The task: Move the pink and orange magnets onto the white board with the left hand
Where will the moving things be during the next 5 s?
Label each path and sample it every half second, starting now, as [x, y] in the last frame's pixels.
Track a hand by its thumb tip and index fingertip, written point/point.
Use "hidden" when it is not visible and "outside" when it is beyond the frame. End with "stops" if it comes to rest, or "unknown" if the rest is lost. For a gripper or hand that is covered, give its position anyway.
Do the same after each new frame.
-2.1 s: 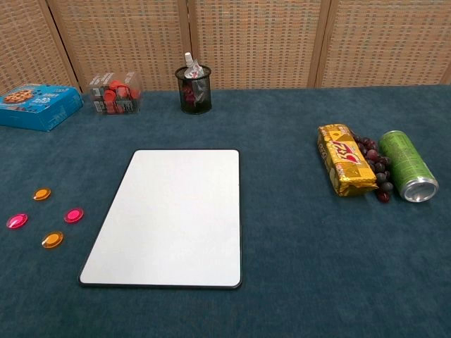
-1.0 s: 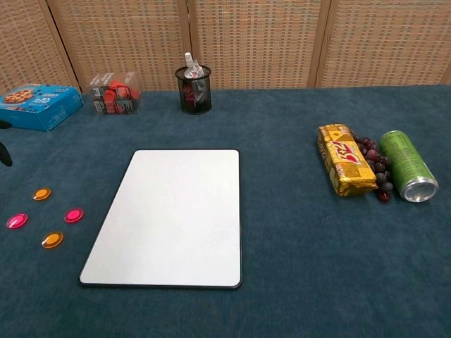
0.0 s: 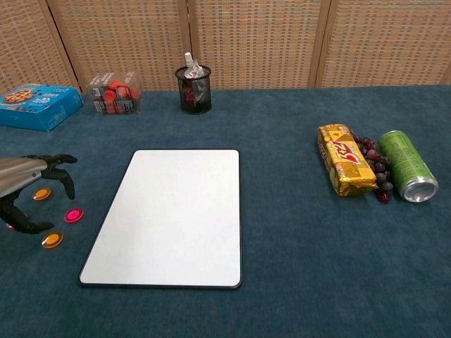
pink round magnet: [74, 215] [74, 215] [74, 215] [70, 215] [102, 204] [132, 220] stops
orange round magnet: [52, 240] [52, 240] [52, 240] [52, 241] [52, 241] [52, 241] [52, 241] [52, 241] [52, 241] [51, 241] [72, 237]
left robot hand: [54, 225]/[72, 199] [63, 225]/[80, 199] [70, 227]/[87, 204] [69, 226]/[78, 208] [99, 213]/[110, 193] [114, 226]/[131, 197] [49, 231]/[74, 198] [29, 246]/[56, 213] [40, 253]/[63, 224] [44, 252]/[61, 229] [67, 247]/[79, 227]

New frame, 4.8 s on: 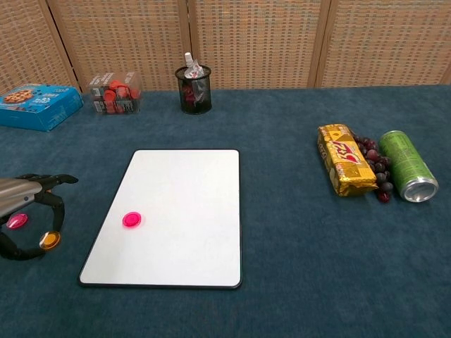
orange round magnet: [50, 241] [106, 231] [121, 248] stops
pink round magnet: [17, 221] [17, 221] hidden [17, 221] [17, 221] [17, 221] [16, 222] [39, 214] [104, 207] [164, 211] [163, 218]
left robot hand: [44, 251]/[56, 231] [100, 242]/[113, 222] [111, 255]/[140, 216] [47, 223]/[70, 195] [0, 223]/[15, 197] [2, 229]/[20, 208] [8, 232]/[22, 214] [32, 223]/[43, 205] [97, 216]/[108, 199] [159, 220]/[166, 204] [157, 227]/[163, 209]

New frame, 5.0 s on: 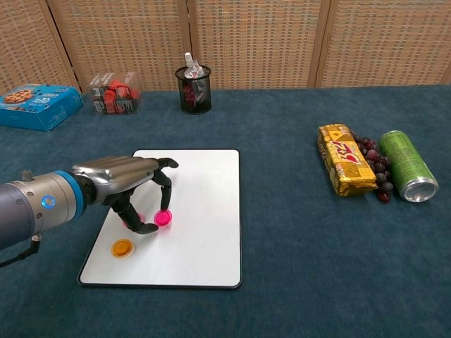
orange round magnet: hidden hidden [42, 194] [42, 194] [42, 194] [43, 196] [62, 190] [124, 217] [154, 241] [160, 249] [160, 249]
left robot hand: [157, 227]/[163, 209] [149, 218]/[167, 192] [56, 195]/[73, 171] [22, 192]/[38, 171] [31, 201]/[46, 181] [38, 204]/[48, 188] [58, 199]/[67, 183] [118, 227]/[131, 209] [149, 252]/[160, 232] [155, 260]/[166, 240] [154, 259]/[167, 239]

